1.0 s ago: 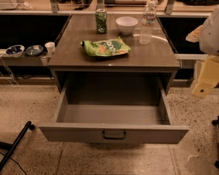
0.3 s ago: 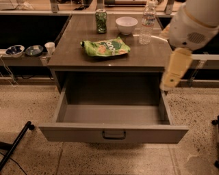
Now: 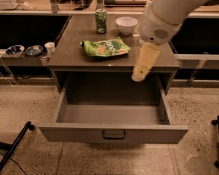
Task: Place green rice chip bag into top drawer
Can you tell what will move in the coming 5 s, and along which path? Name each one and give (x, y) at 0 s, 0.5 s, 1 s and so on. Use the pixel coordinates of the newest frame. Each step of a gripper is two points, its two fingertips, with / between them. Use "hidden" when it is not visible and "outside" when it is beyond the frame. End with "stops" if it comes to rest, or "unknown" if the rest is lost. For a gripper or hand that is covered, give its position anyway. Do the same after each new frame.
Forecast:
green rice chip bag: (106, 48) (106, 48) (106, 48) (106, 48) (106, 48) (106, 48) (105, 47) (104, 46) (104, 46) (102, 49) (101, 56)
robot gripper: (137, 80)/(135, 30) (123, 73)/(119, 22) (119, 72)/(116, 22) (112, 68)/(112, 24) (106, 63)/(107, 28) (104, 63)/(106, 30) (102, 59)/(102, 40) (100, 57)/(97, 49) (100, 58)/(96, 50) (99, 57)/(96, 51) (100, 64)/(98, 59)

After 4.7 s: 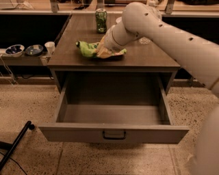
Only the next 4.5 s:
green rice chip bag: (101, 50) (101, 59) (102, 68) (103, 76) (106, 82) (108, 89) (111, 101) (114, 113) (115, 120) (115, 124)
gray drawer with black handle: (114, 109) (114, 109) (114, 109) (114, 109) (114, 109) (114, 109) (114, 109) (114, 110) (114, 113) (114, 117)
robot gripper: (99, 56)/(96, 51) (100, 68)/(98, 62) (102, 79)/(100, 74) (104, 90)/(102, 84) (107, 97)/(104, 91) (109, 104)/(106, 98) (109, 112)/(107, 107) (110, 120)/(108, 115) (108, 128)/(112, 109) (107, 134)/(116, 99)

